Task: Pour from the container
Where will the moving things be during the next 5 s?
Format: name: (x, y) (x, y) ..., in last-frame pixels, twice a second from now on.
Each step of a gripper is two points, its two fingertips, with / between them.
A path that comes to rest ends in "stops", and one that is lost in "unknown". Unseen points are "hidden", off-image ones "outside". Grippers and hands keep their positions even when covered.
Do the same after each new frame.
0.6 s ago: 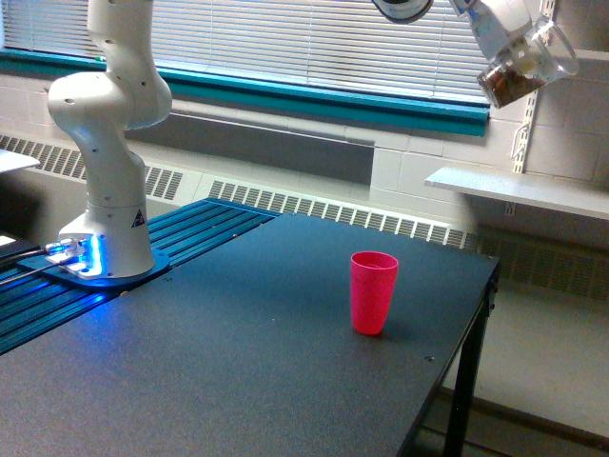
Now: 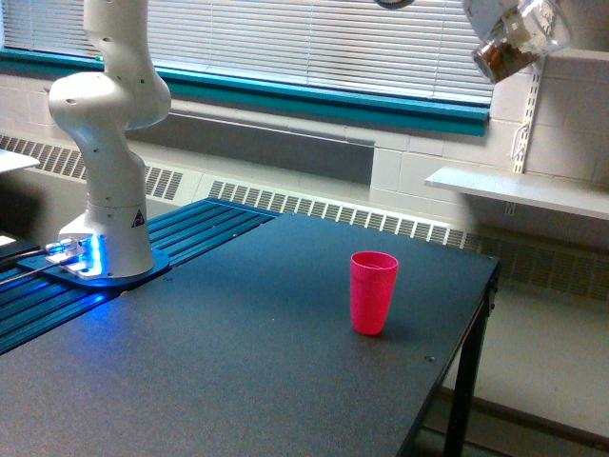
clear plastic cup: (522, 40) (483, 70) (443, 101) (391, 136) (356, 167) (338, 181) (327, 197) (324, 208) (327, 215) (329, 222) (337, 224)
brown almonds: (502, 62) (463, 91) (423, 121) (373, 155) (339, 182) (322, 196) (312, 208) (311, 220) (318, 225) (321, 231) (329, 235)
gripper: (523, 43)/(521, 45) (482, 86)/(481, 87) (437, 110)/(436, 111) (383, 147)/(383, 148) (355, 172)/(355, 173) (336, 188)/(337, 188) (327, 202)/(327, 202) (323, 213)/(323, 213) (325, 218)/(325, 218) (327, 224)/(327, 224) (334, 226)/(333, 226)

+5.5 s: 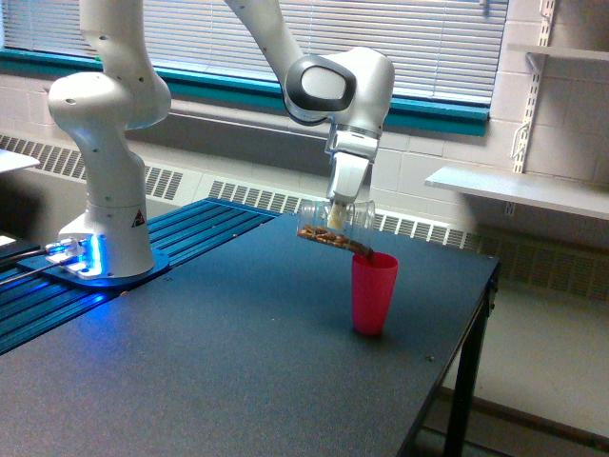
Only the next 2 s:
brown almonds: (332, 239) (332, 241) (345, 244) (360, 246) hidden

